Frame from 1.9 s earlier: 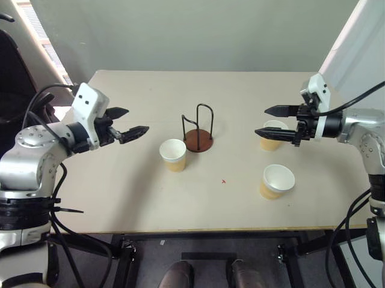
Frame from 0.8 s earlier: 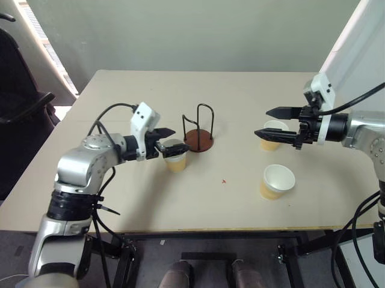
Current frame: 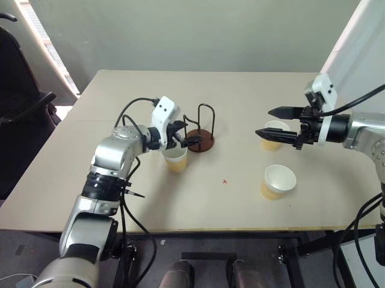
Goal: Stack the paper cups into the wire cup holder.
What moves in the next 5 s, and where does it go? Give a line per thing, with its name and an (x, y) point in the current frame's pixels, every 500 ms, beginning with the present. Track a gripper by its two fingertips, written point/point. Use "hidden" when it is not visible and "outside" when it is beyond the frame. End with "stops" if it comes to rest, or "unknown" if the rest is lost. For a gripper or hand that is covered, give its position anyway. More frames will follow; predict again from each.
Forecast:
wire cup holder with wooden base: (199, 132) (200, 132) (200, 132) (199, 132) (214, 134) (235, 162) (236, 170) (236, 173) (235, 173) stops
yellow paper cup: (274, 135) (276, 136) (277, 136) (279, 136) (281, 136) (282, 137) (283, 137) (283, 137) (282, 137) stops
yellow paper cup: (278, 182) (279, 182) (280, 183) (281, 183) (284, 184) (285, 184) (286, 184) (287, 185) (285, 184) stops
left gripper: (188, 124)/(203, 139) (194, 127)/(208, 141) (200, 127)/(208, 135) (206, 127)/(208, 130) (219, 131)/(221, 133) (238, 158)/(239, 161) (240, 170)/(239, 172) (234, 168)/(230, 190) (227, 158)/(218, 185) (204, 134)/(205, 161) (188, 130)/(192, 157)
right gripper: (268, 112)/(255, 132) (268, 113)/(255, 133) (267, 116)/(256, 136) (266, 119)/(256, 140) (284, 115)/(271, 137) (302, 121)/(289, 144) (304, 128)/(292, 153) (301, 129)/(291, 154) (294, 121)/(282, 146) (286, 119)/(275, 140) (282, 127)/(274, 147)

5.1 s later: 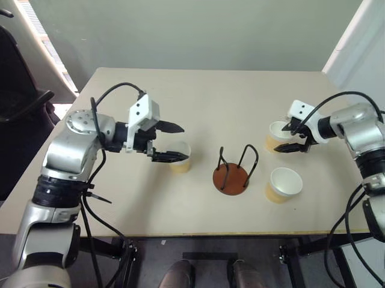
yellow paper cup: (280, 136) (279, 137) (261, 129) (247, 131) (236, 156) (233, 166) stops
left gripper: (185, 131)/(189, 157) (184, 134)/(188, 161) (183, 137)/(187, 163) (183, 139)/(186, 164) (183, 138)/(186, 164) (185, 137)/(187, 166) (183, 138)/(182, 169) (177, 145)/(175, 172) (178, 152)/(176, 174) (177, 160)/(176, 164) (175, 159)/(175, 163)
right gripper: (282, 130)/(274, 149) (277, 137)/(274, 143) (265, 130)/(260, 139) (253, 130)/(249, 141) (243, 142)/(244, 156) (240, 134)/(242, 159) (242, 123)/(242, 150) (240, 123)/(241, 150) (240, 123)/(241, 150) (243, 121)/(242, 148) (244, 121)/(244, 149)

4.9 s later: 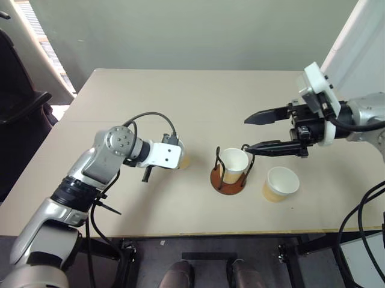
yellow paper cup: (176, 153) (173, 148) (195, 130) (216, 118) (229, 131) (235, 143) (235, 150) (235, 158) (238, 164) (236, 163) (235, 163)
yellow paper cup: (280, 184) (280, 184) (282, 185) (283, 185) (285, 185) (286, 186) (287, 186) (287, 187) (289, 188) (288, 188) (285, 187)
left gripper: (176, 160)/(175, 163) (174, 156)/(173, 161) (196, 142)/(196, 146) (218, 134)/(218, 137) (227, 146)/(227, 149) (231, 157)/(230, 160) (221, 144)/(217, 157) (211, 131)/(205, 153) (197, 126)/(189, 157) (199, 135)/(189, 169) (198, 133)/(193, 166)
right gripper: (244, 122)/(244, 150) (245, 118)/(245, 146) (270, 116)/(268, 144) (291, 117)/(289, 144) (292, 118)/(289, 145) (294, 119)/(290, 147) (291, 131)/(287, 158) (288, 143)/(284, 169) (285, 155)/(280, 181) (282, 179)/(280, 206) (279, 188)/(275, 199)

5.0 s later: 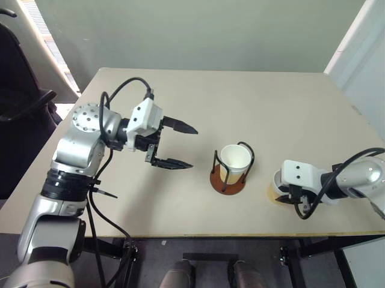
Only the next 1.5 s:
yellow paper cup: (285, 187) (283, 147) (260, 148) (236, 149)
left gripper: (198, 133)/(193, 166) (185, 143)/(181, 174) (182, 136)/(179, 167) (179, 130)/(177, 160)
right gripper: (279, 188)/(275, 199) (285, 151)/(279, 160) (262, 152)/(257, 162) (239, 154)/(236, 163)

